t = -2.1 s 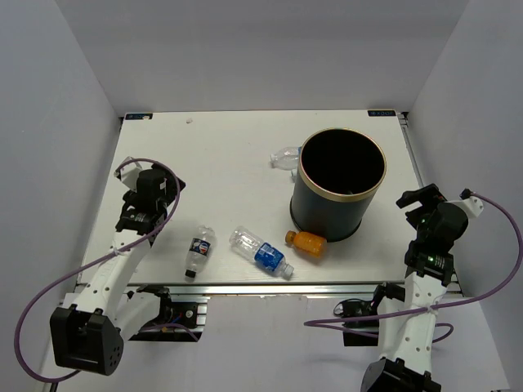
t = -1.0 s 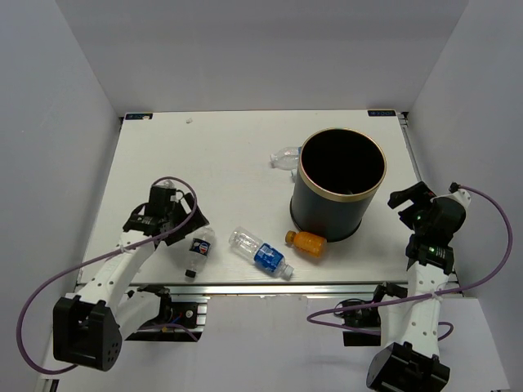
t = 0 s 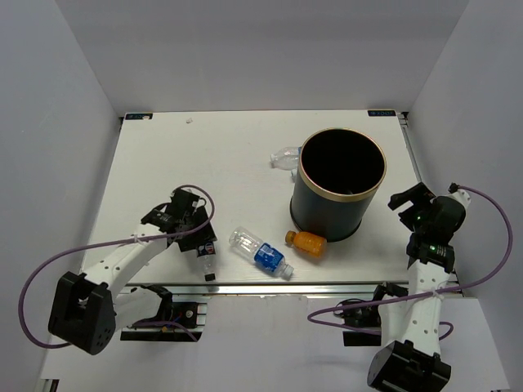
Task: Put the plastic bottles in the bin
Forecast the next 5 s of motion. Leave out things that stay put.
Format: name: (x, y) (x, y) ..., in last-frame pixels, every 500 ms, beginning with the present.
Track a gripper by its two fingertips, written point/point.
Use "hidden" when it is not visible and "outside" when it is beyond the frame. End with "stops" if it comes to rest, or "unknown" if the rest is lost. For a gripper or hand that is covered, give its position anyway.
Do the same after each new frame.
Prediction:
clear bottle with Pepsi label and black cap: (206, 252) (226, 168) (294, 130) (339, 137) (338, 163) hidden hidden hidden hidden hidden hidden
clear bottle with wide blue label: (261, 253) (261, 253) (261, 253) (261, 253) (261, 253) (261, 253) (261, 253) (261, 253) (263, 255) (258, 239) (247, 210)
robot's left gripper: (197, 245)/(214, 238) (216, 159)/(231, 152) (289, 115)/(302, 116) (339, 120)/(352, 124) (341, 130)/(359, 135) (324, 119)/(346, 124) (215, 173)/(241, 165) (218, 236)/(241, 224) (233, 244)/(254, 233) (243, 239)/(261, 231) (232, 209)/(252, 203)
robot's right gripper: (395, 196)/(413, 214) (444, 144)/(471, 165) (405, 145)/(428, 157) (386, 163)/(406, 174) (388, 161)/(408, 172) (386, 163)/(406, 173) (386, 163)/(406, 173) (388, 160)/(408, 171) (394, 160)/(414, 173) stops

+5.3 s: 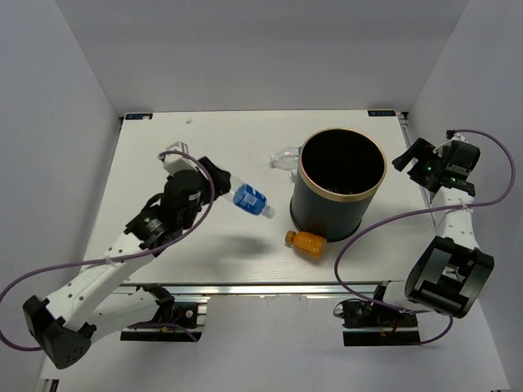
clear bottle with wide blue label: (241, 194) (262, 153) (320, 150) (337, 167) (344, 188) stops
small orange bottle: (306, 243) (306, 243) (306, 243) (306, 243) (306, 243) (306, 243) (306, 243) (306, 243) (307, 243) (306, 239) (280, 206)
robot's left gripper: (207, 182)/(227, 173) (233, 95)/(257, 89) (299, 118)/(318, 120) (307, 111)/(330, 115) (248, 153)/(274, 152) (258, 228)/(281, 226) (272, 232)/(287, 252) (296, 232)/(300, 259) (303, 227)/(311, 254) (306, 232)/(314, 258) (303, 242)/(310, 263)
robot's right gripper: (395, 161)/(415, 174) (392, 163)/(412, 176) (407, 156)/(431, 170) (413, 154)/(438, 168) (403, 154)/(427, 166) (383, 158)/(403, 166) stops

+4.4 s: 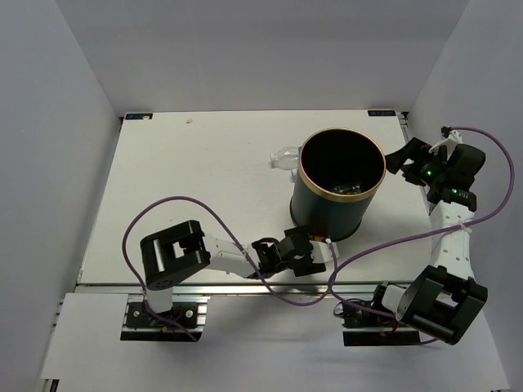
small orange bottle: (311, 244) (285, 212) (259, 180) (303, 139) (339, 145) (329, 173) (318, 185) stops
small orange bottle: hidden hidden hidden hidden hidden hidden hidden hidden (380, 135) (381, 119) hidden
robot's left gripper: (304, 233)/(312, 259) (306, 240)/(312, 260) (258, 198)/(279, 211) (288, 109)/(313, 119) (337, 135)/(358, 154) (320, 83)/(345, 98) (216, 128)/(237, 123) (219, 161)/(239, 157) (214, 170)/(234, 168) (216, 171)/(236, 171) (227, 171)/(245, 173)
robot's right gripper: (381, 158)/(400, 166) (381, 158)/(400, 166) (392, 155)/(410, 167) (405, 156)/(424, 170) (392, 156)/(414, 164) (376, 142)/(398, 147) (356, 141)/(378, 142) (357, 149)/(374, 151) (387, 101)/(410, 103) (328, 139)/(349, 131) (336, 126)/(360, 122)

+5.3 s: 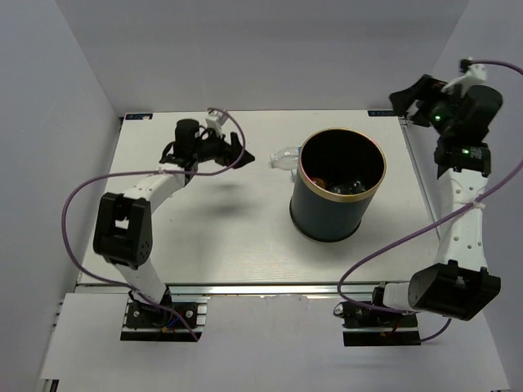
slim clear bottle with narrow blue label: (301, 157) (301, 157) (301, 157) (303, 156) (303, 150) (293, 115) (294, 76) (347, 144) (333, 158) (325, 167) (324, 170)
robot's left gripper: (239, 151)/(254, 158) (271, 136)/(282, 148) (286, 136)/(296, 147) (290, 149)/(298, 160) (285, 152)/(294, 160) (269, 120)/(279, 125) (269, 91)/(284, 102) (315, 144)/(329, 161) (312, 149)/(329, 173) (300, 122)/(322, 146) (254, 98)/(278, 109)
robot's right gripper: (391, 95)/(415, 101) (396, 122)/(416, 133) (384, 133)/(400, 141) (381, 135)/(397, 144) (380, 139)/(395, 148) (377, 154)/(392, 166) (381, 165)/(398, 179) (390, 165)/(410, 179) stops

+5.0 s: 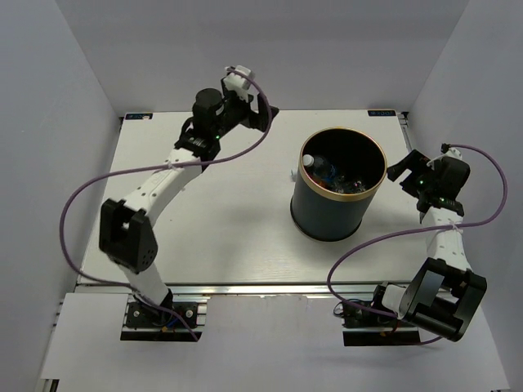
clear bottle with wide blue label: (346, 190) (346, 190) (347, 190) (350, 191) (352, 192) (353, 193) (354, 194) (354, 194) (354, 194) (354, 194) (358, 193)
clear bottle with wide blue label: (322, 170) (322, 170) (322, 170) (322, 170) hidden (321, 160) (320, 137) (318, 105) (342, 154) (348, 173) (342, 189)
robot's left gripper: (254, 98)/(278, 110) (281, 123)/(295, 132) (297, 145)/(302, 156) (301, 161)/(310, 173) (299, 164)/(306, 174) (296, 174)/(300, 180) (288, 149)/(293, 156) (280, 117)/(287, 126) (299, 156)/(303, 168) (301, 162)/(305, 185) (306, 154)/(312, 176)

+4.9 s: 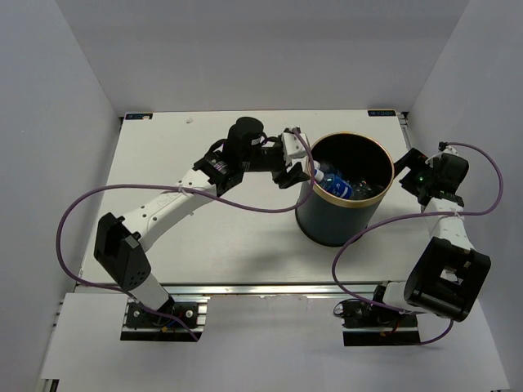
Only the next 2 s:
robot's left gripper: (305, 156)/(310, 177) (288, 136)/(307, 160) (218, 139)/(245, 143) (189, 172)/(213, 165) (179, 172)/(203, 162)
robot's right gripper: (387, 168)/(406, 182) (386, 161)/(404, 173) (379, 146)/(391, 155) stops

